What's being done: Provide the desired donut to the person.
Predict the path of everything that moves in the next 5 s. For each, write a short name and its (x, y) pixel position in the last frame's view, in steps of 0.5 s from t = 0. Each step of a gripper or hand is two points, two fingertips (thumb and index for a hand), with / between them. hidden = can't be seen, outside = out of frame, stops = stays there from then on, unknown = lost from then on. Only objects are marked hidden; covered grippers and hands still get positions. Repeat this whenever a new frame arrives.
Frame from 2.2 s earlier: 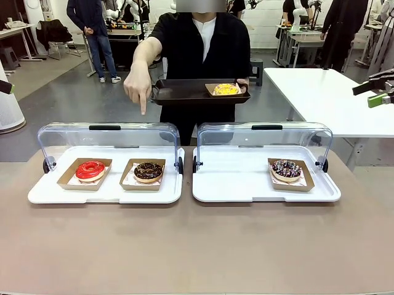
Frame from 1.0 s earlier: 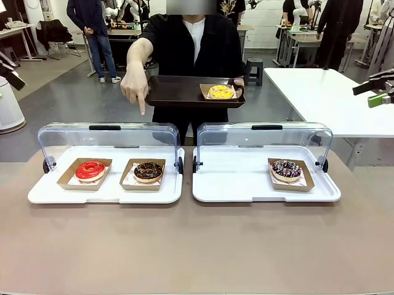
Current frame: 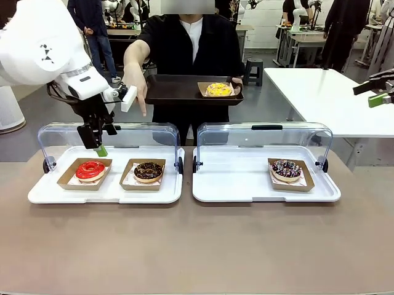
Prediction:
chocolate donut in cardboard box: (144, 174) (144, 174) (144, 174) (144, 174) (144, 174) (144, 174) (144, 173) (144, 172) (144, 171) (138, 166) (131, 160)
robot's left gripper: (104, 155)/(113, 136) (108, 159)/(118, 140) (108, 159)/(118, 140) (116, 172)/(127, 152) (121, 190)/(129, 171) (125, 192)/(132, 173) (127, 188)/(130, 180) (128, 185)/(129, 182) (128, 185)/(128, 184) (129, 184)/(129, 184) (114, 171)/(114, 171)

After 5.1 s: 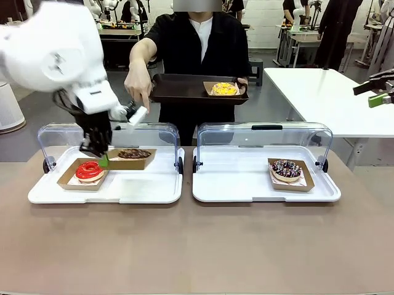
chocolate donut in cardboard box: (129, 159) (105, 135) (103, 94) (108, 90) (103, 88) (104, 88) (104, 88) (123, 88) (147, 88) (156, 98) (159, 104)
black serving tray: (199, 90) (199, 90) (199, 92) (201, 93) (199, 91) (195, 99) (189, 111) (187, 113) (186, 111) stops
yellow donut in cardboard box: (223, 90) (223, 90) (224, 92) (226, 93) (225, 90) (225, 100) (223, 114) (221, 116) (221, 112) stops
hand on the left: (149, 96)/(148, 113) (150, 88)/(148, 103) (152, 81)/(146, 92) (161, 81)/(155, 91) (159, 81)/(153, 91) (151, 88)/(144, 96) (142, 95)/(133, 104) (138, 97)/(129, 106) (136, 96)/(128, 105) stops
hand on the right: (238, 79)/(243, 90) (238, 79)/(243, 90) (240, 81)/(244, 92) (241, 83)/(246, 93) (241, 81)/(245, 91) (241, 86)/(248, 96) (240, 96)/(249, 106) (238, 97)/(248, 108) (237, 94)/(247, 105) (236, 92)/(247, 103) (236, 92)/(247, 102)
robot's left gripper: (107, 166)/(107, 166) (73, 138)/(74, 138) (68, 92)/(68, 92) (78, 95)/(78, 95) (75, 93)/(75, 93) (75, 93)/(75, 93) (75, 93)/(75, 93) (97, 90)/(97, 90) (127, 88)/(127, 87) (140, 99)/(140, 99) (139, 105)/(146, 94)

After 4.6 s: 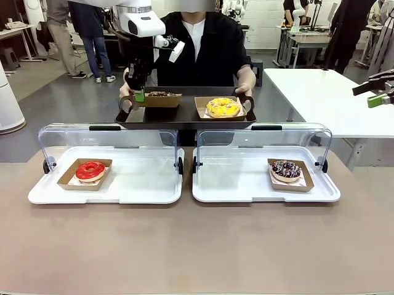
chocolate donut in cardboard box: (158, 100) (159, 105) (159, 106) (158, 106) (157, 106) (156, 106) (157, 103) (170, 92) (212, 87) (255, 85) (292, 86)
black serving tray: (186, 108) (186, 109) (186, 109) (184, 109) (184, 109) (183, 109) (183, 106) (195, 96) (232, 89) (265, 85) (292, 84)
yellow donut in cardboard box: (220, 109) (220, 109) (220, 109) (218, 110) (218, 110) (217, 109) (217, 106) (225, 95) (258, 84) (285, 78) (303, 75)
hand on the left: (135, 95)/(128, 104) (134, 94)/(128, 103) (134, 94)/(127, 103) (135, 95)/(126, 104) (135, 95)/(126, 104) (134, 95)/(125, 103) (135, 93)/(125, 101) (147, 86)/(141, 95) (183, 84)/(184, 92) (227, 86)/(231, 93) (272, 91)/(275, 97)
hand on the right: (236, 92)/(247, 102) (236, 92)/(247, 102) (235, 91)/(246, 101) (234, 90)/(245, 101) (233, 91)/(244, 100) (232, 91)/(243, 100) (231, 90)/(242, 100) (236, 84)/(246, 93) (254, 75)/(260, 81) (267, 70)/(268, 74) (275, 69)/(271, 74)
robot's left gripper: (141, 100)/(141, 100) (140, 105)/(146, 94) (140, 105)/(147, 95) (134, 101)/(144, 89) (95, 109)/(112, 92) (86, 128)/(101, 107) (88, 125)/(103, 104) (86, 122)/(101, 100) (40, 116)/(60, 94) outside/(6, 117) outside

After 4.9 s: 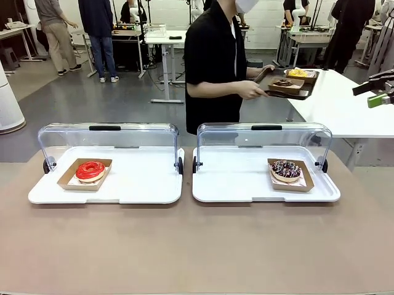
chocolate donut in cardboard box: (286, 85) (316, 88) (330, 98) (338, 105) (339, 107) stops
black serving tray: (287, 83) (311, 86) (324, 95) (331, 102) (332, 104) stops
yellow donut in cardboard box: (300, 75) (313, 77) (324, 87) (330, 94) stops
hand on the left: (263, 90)/(268, 96) (304, 95)/(305, 100) (323, 104)/(323, 109) (333, 111)/(332, 116) stops
hand on the right: (273, 67)/(269, 72) (281, 75)/(276, 83) (295, 83)/(291, 88) (302, 89)/(298, 92) (303, 91)/(299, 94) (303, 90)/(299, 93) (303, 90)/(299, 93) (304, 90)/(299, 93) (305, 88)/(300, 92) (305, 90)/(300, 93) outside

